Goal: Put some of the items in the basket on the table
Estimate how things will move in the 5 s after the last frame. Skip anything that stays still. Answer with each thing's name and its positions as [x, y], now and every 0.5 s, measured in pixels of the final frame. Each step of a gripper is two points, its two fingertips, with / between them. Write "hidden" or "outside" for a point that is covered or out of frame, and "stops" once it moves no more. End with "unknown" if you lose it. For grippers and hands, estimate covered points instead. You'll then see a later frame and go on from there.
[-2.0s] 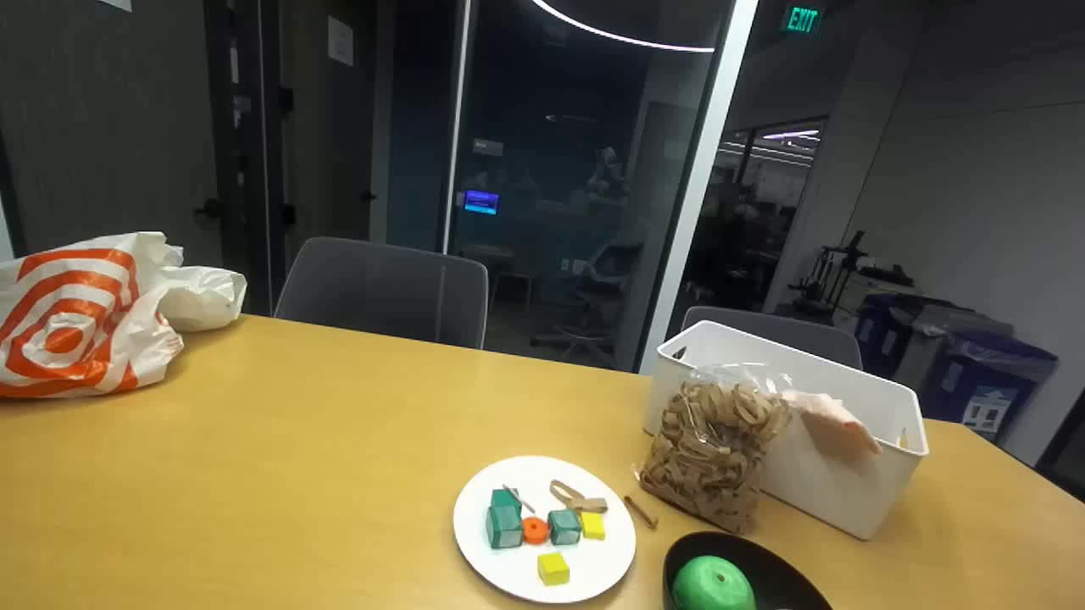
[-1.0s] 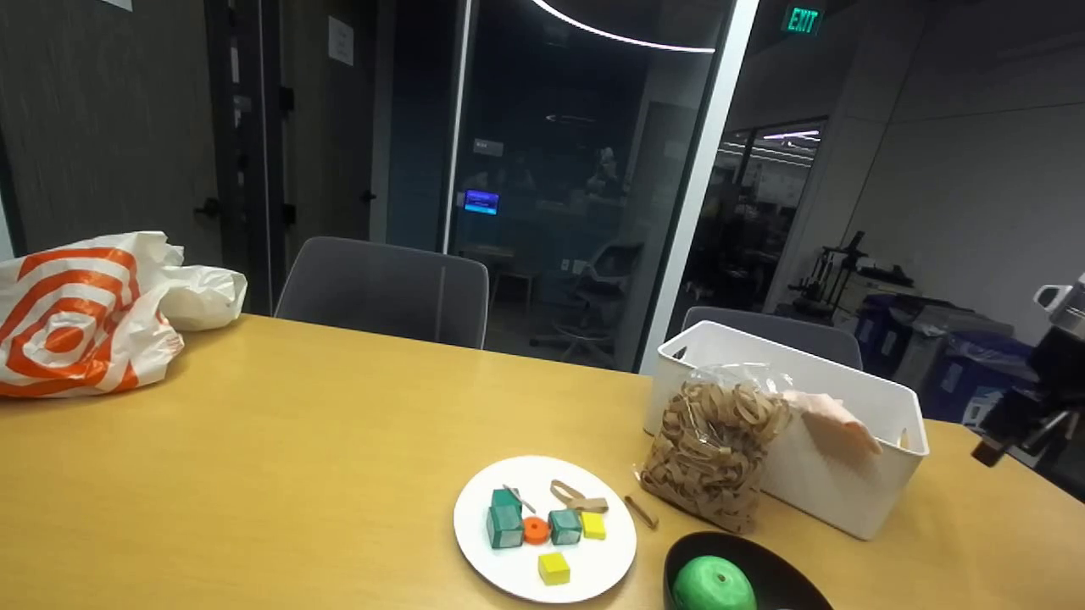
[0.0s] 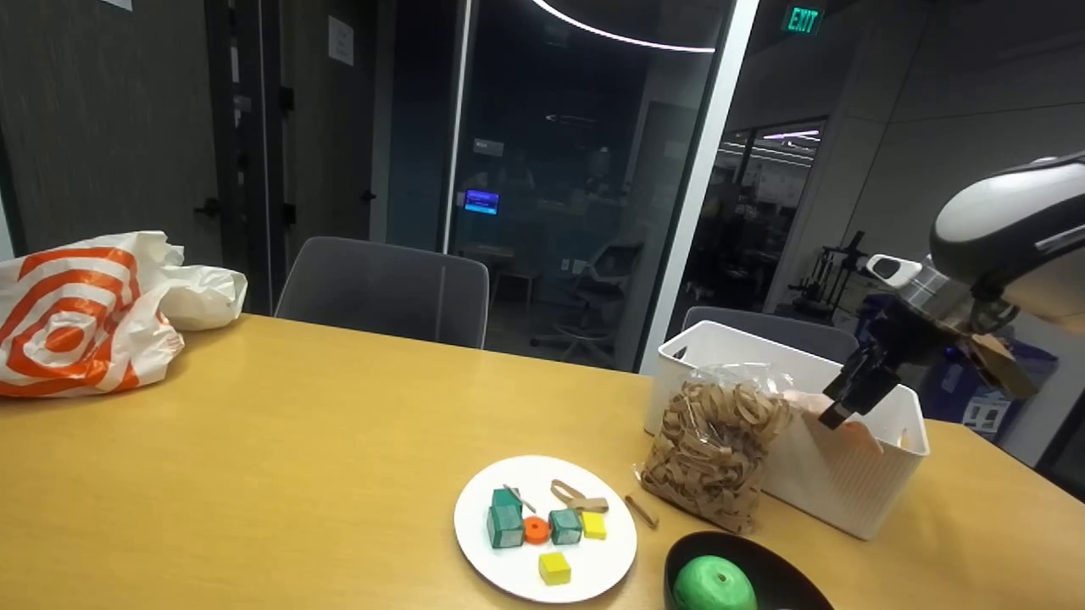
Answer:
pink printed shirt: [829, 424] [829, 424] [830, 422] [832, 419] [851, 400] [848, 414] [876, 405] [911, 389] [967, 380] [1020, 450] [1068, 559]
gripper: [829, 399]/[827, 426] [807, 407]/[810, 440] [798, 414]/[799, 425] [803, 414]/[803, 416] [818, 390]/[818, 392] [825, 409]/[825, 412] [827, 411]/[827, 413] [876, 381]/[876, 382] [1034, 304]/[1032, 305] outside outside

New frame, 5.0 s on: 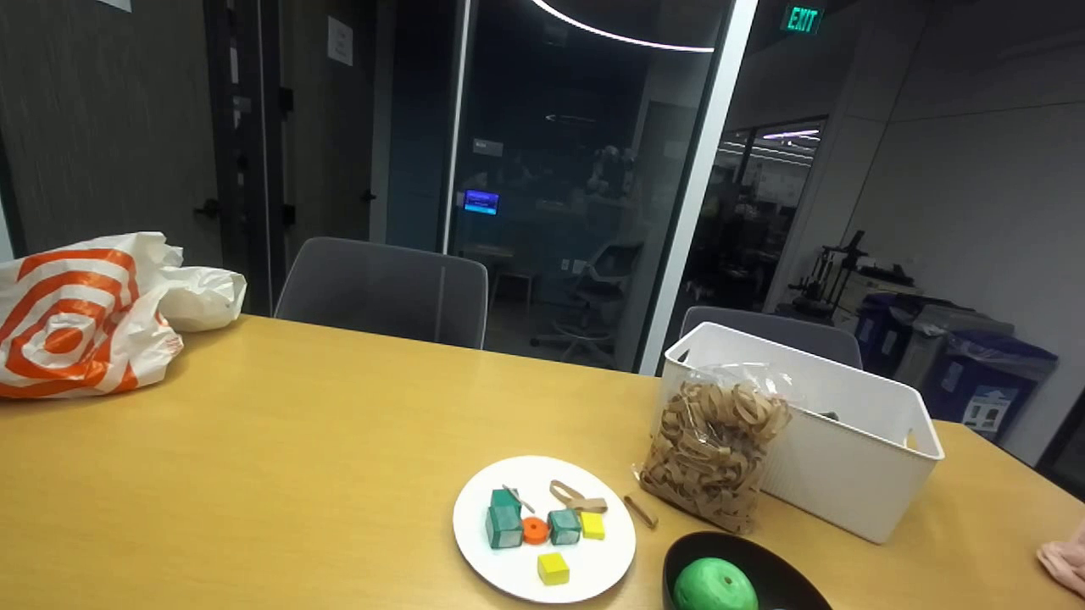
pink printed shirt: [1068, 559] [1078, 566] [1055, 464] [1043, 489] [1054, 526] stops
gripper: outside outside [1042, 341]/[1037, 341] outside outside outside [1002, 331]/[946, 343] [849, 334]/[816, 341] [825, 382]/[802, 390] [807, 426]/[792, 433] [806, 436]/[793, 441]

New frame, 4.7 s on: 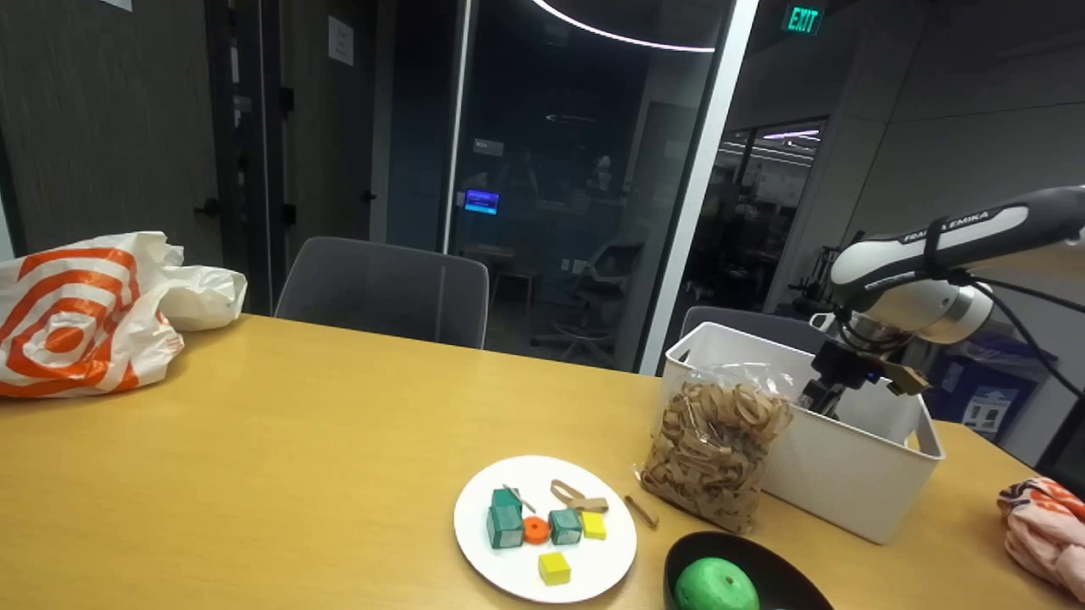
red plush tomato with green leaves: [827, 454] [827, 454] hidden hidden hidden hidden hidden [824, 435] [840, 404] [861, 357] [907, 321]
gripper: [805, 436]/[791, 442] [808, 434]/[795, 440] [831, 441]/[815, 448] [845, 455]/[826, 460] [865, 475]/[847, 476] [865, 483]/[851, 488] [845, 471]/[840, 475] [839, 438]/[838, 439] [855, 387]/[853, 388] [875, 340]/[873, 341] [931, 289]/[929, 290]

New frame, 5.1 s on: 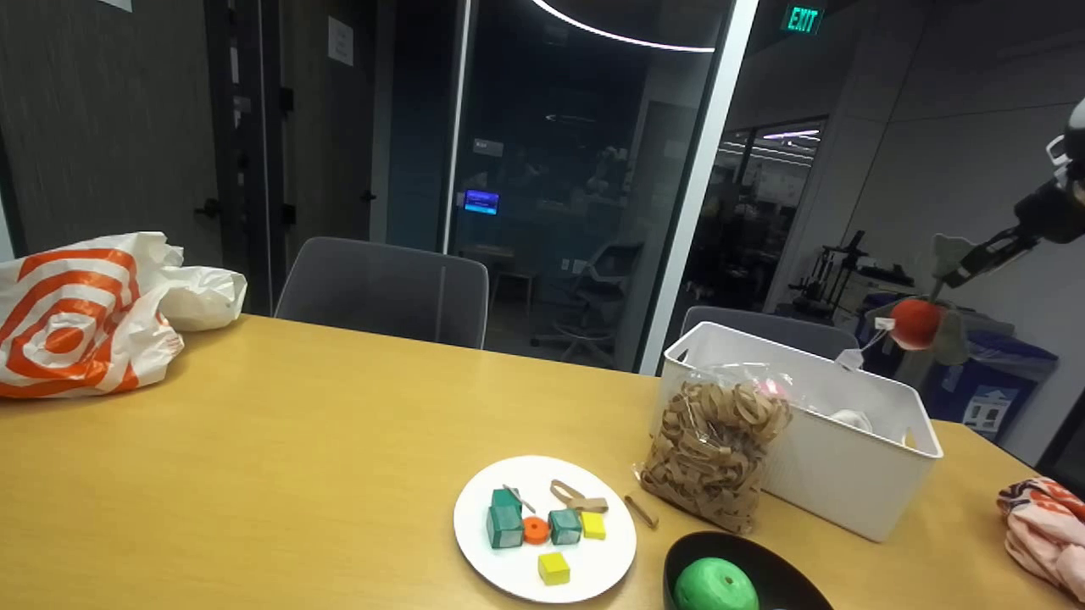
red plush tomato with green leaves: [922, 313] [1003, 344] [1006, 423] [986, 490] [932, 526] [886, 546] [846, 549] [804, 562] [780, 569] [767, 569] [766, 569]
gripper: [954, 285]/[952, 286] [1040, 307]/[1038, 308] [1071, 384]/[1069, 385] [1027, 456]/[1029, 457] [976, 502]/[981, 504] [930, 511]/[938, 514] [886, 515]/[896, 520] [826, 518]/[833, 523] [795, 495]/[839, 526] [815, 416]/[862, 463] [948, 420]/[977, 459]

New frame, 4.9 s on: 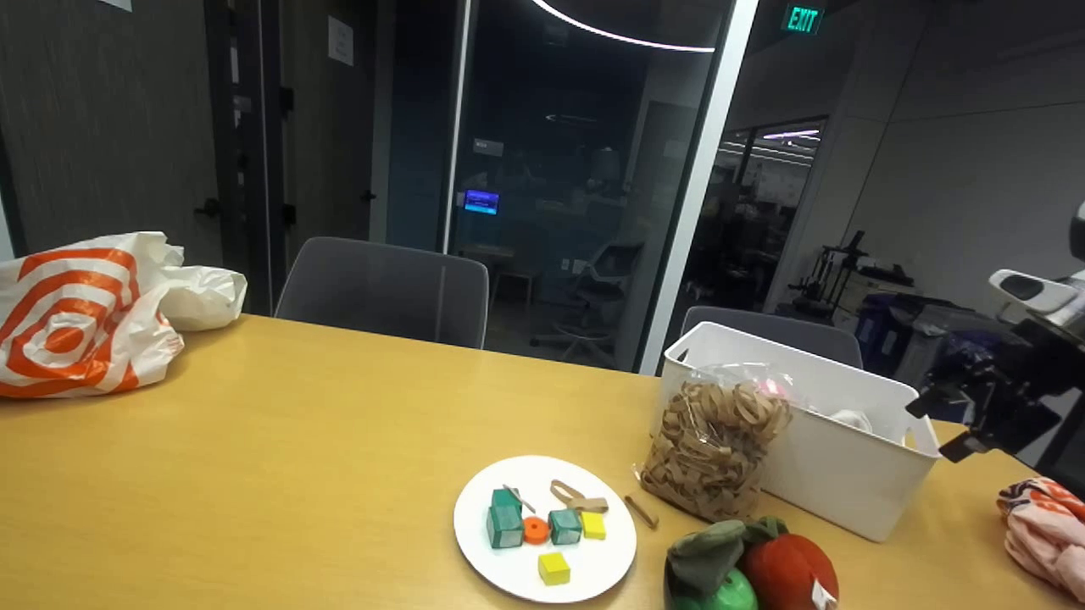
pink printed shirt: [1049, 532] [1049, 532] [1049, 532] [1055, 532] [1058, 534] [1058, 534] [1058, 534] [1058, 534] [1057, 534] [1042, 544] [1023, 555]
gripper: [912, 418]/[945, 459] [1002, 431]/[1007, 465] [1023, 468]/[1004, 504] outside [1083, 489]/[1068, 505] outside/[1080, 518] outside/[1056, 547] [1081, 526]/[1058, 544] [1070, 538]/[1067, 540] [1037, 531]/[1033, 531] [1075, 554]/[1073, 553]

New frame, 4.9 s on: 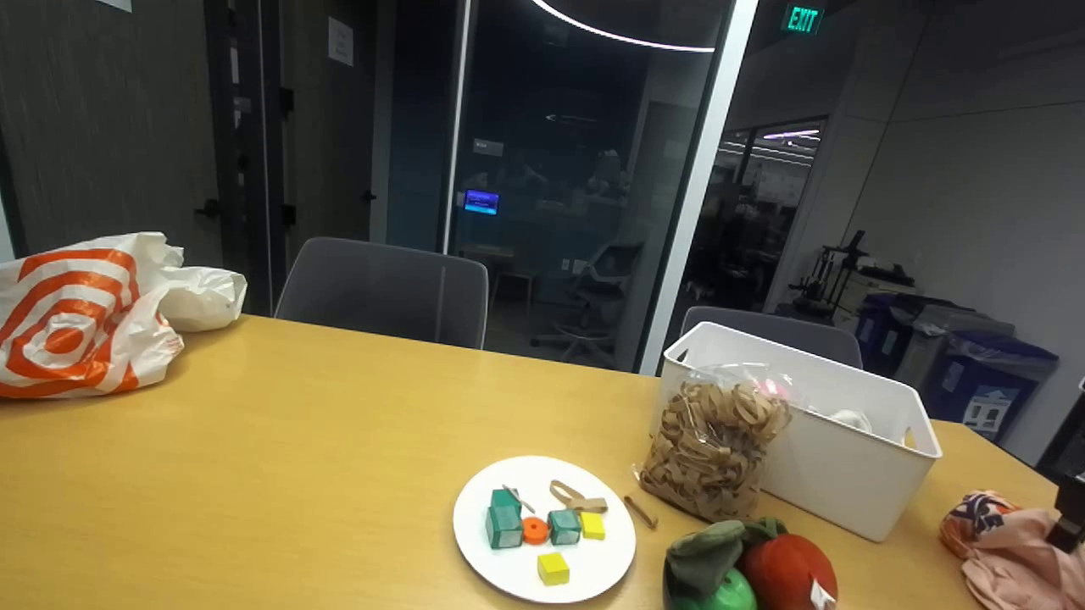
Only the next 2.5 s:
pink printed shirt: [1022, 556] [1025, 550] [1028, 544] [1004, 540] [991, 568] [974, 593]
gripper: [1062, 548]/[1059, 548] outside outside outside outside outside

